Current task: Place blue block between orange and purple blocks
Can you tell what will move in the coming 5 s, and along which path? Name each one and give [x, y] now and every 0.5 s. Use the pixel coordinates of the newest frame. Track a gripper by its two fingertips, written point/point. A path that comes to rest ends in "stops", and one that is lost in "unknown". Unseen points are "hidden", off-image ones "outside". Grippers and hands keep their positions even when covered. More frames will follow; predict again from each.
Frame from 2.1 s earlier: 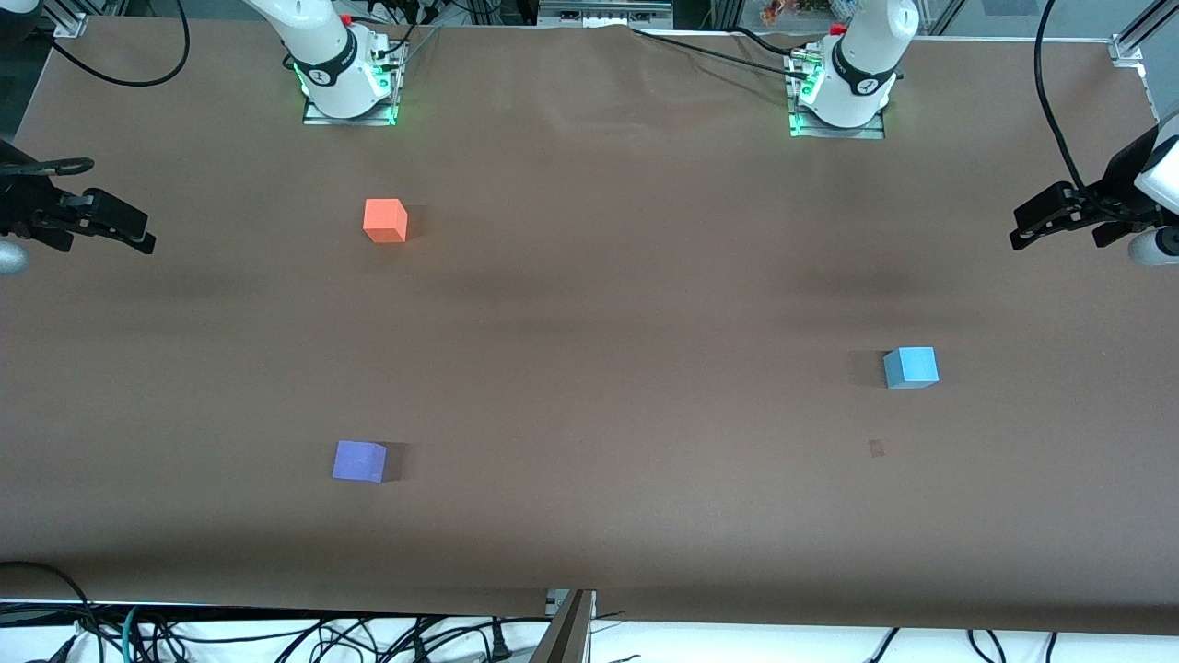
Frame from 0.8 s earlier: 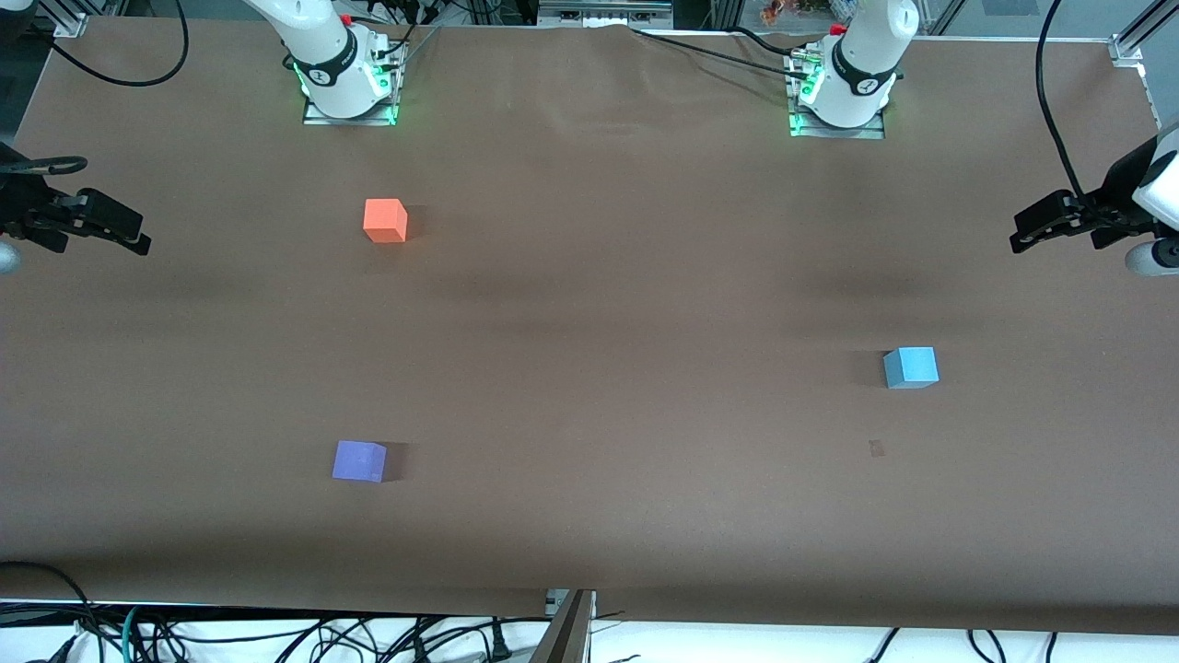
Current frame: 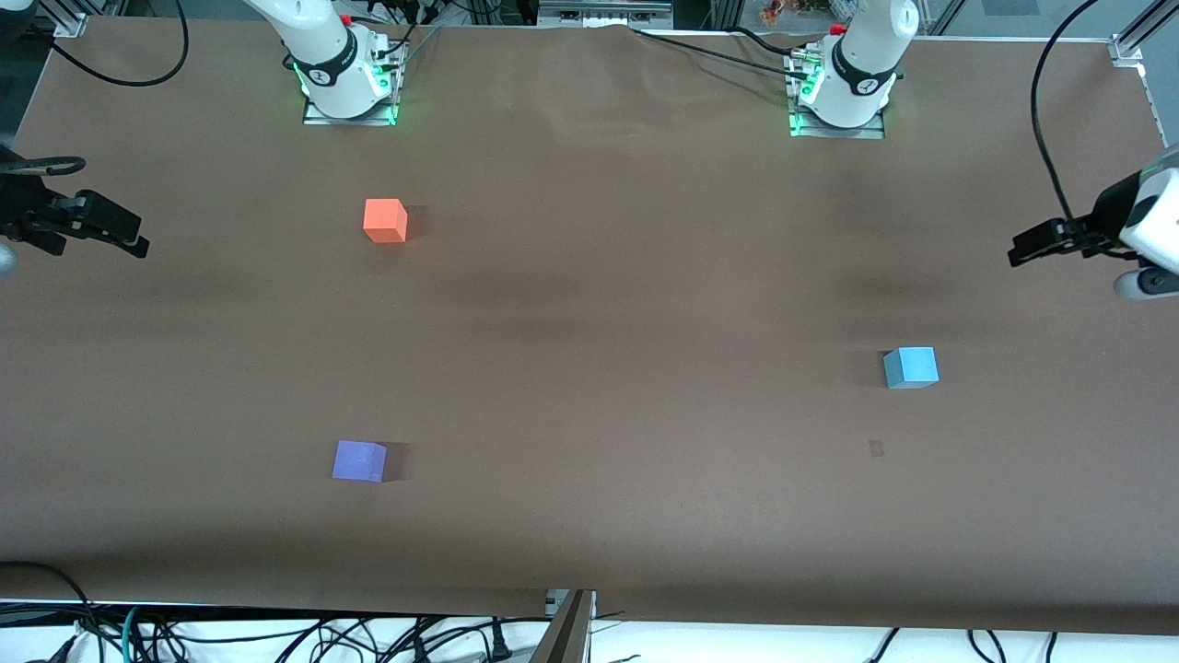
light blue block: [910, 367] [910, 367] [910, 367] [910, 367] [910, 367] [910, 367] [882, 366] [754, 365] [668, 362] [605, 359] [580, 357]
robot's left gripper: [1012, 260]/[1078, 251] [959, 304]/[1016, 297] [923, 335]/[973, 330] [907, 361]/[955, 358] [893, 371]/[941, 370] [894, 373]/[940, 371] [894, 374]/[924, 375] [766, 372]/[795, 378] [589, 342]/[618, 340] [565, 361]/[603, 356] [608, 402]/[657, 389]
robot's right gripper: [65, 248]/[141, 251] [68, 249]/[144, 251] [68, 249]/[144, 251] [68, 249]/[144, 251] [68, 249]/[144, 251] [68, 249]/[144, 251] [67, 249]/[144, 251] [67, 249]/[144, 251] [82, 271]/[156, 273] [146, 296]/[214, 294] [244, 311]/[309, 306]

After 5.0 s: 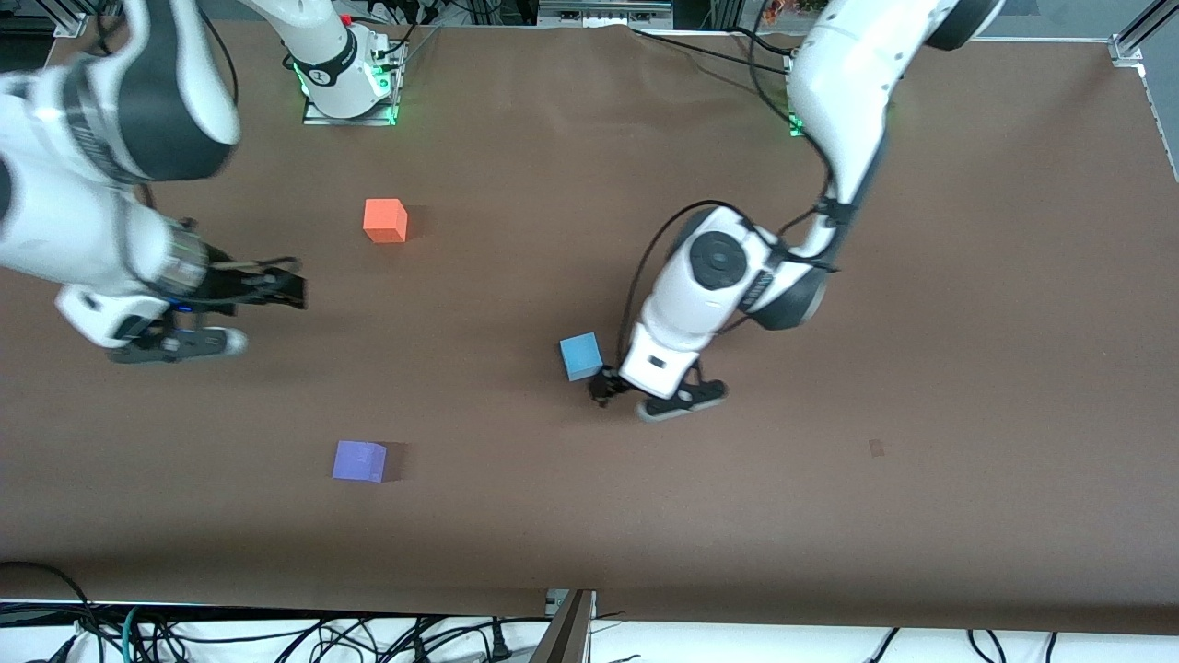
light blue block: [580, 357] [580, 357] [580, 357] [580, 357] [576, 360] [561, 371] [545, 383] [488, 374] [420, 361] [366, 350] [370, 349]
robot's left gripper: [603, 400]/[653, 388] [770, 349]/[831, 334] [984, 249]/[1050, 239] [1007, 254]/[1074, 246] [1025, 253]/[1098, 248] [993, 252]/[1067, 250] [991, 244]/[1071, 243] [1009, 249]/[1085, 245] stops
robot's right gripper: [239, 310]/[303, 304] [401, 333]/[462, 326] [498, 355]/[552, 341] [550, 360]/[598, 343] [560, 356]/[606, 337] [565, 356]/[606, 338] [553, 373]/[583, 362] [411, 369]/[445, 367] [338, 348]/[371, 349] [342, 345]/[373, 342] [353, 343]/[383, 338]

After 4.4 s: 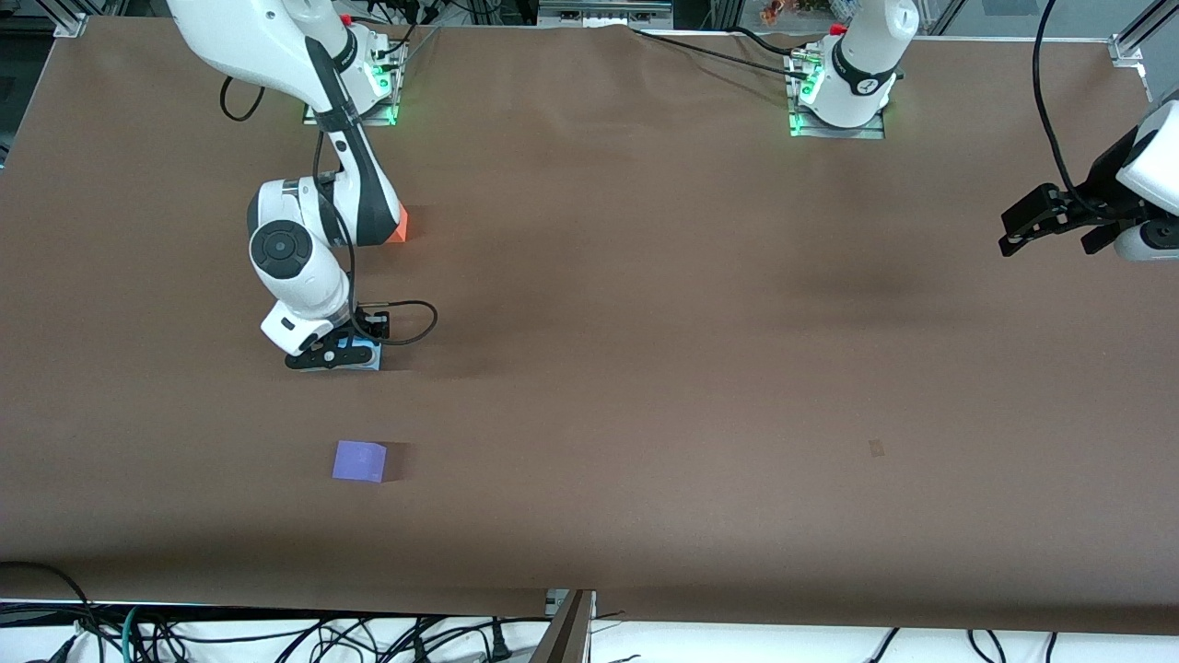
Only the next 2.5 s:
robot's right gripper: [341, 345]/[372, 342] [353, 344]/[383, 339] [348, 343]/[387, 336] [291, 342]/[346, 334] [225, 311]/[287, 303] [102, 246]/[177, 237]

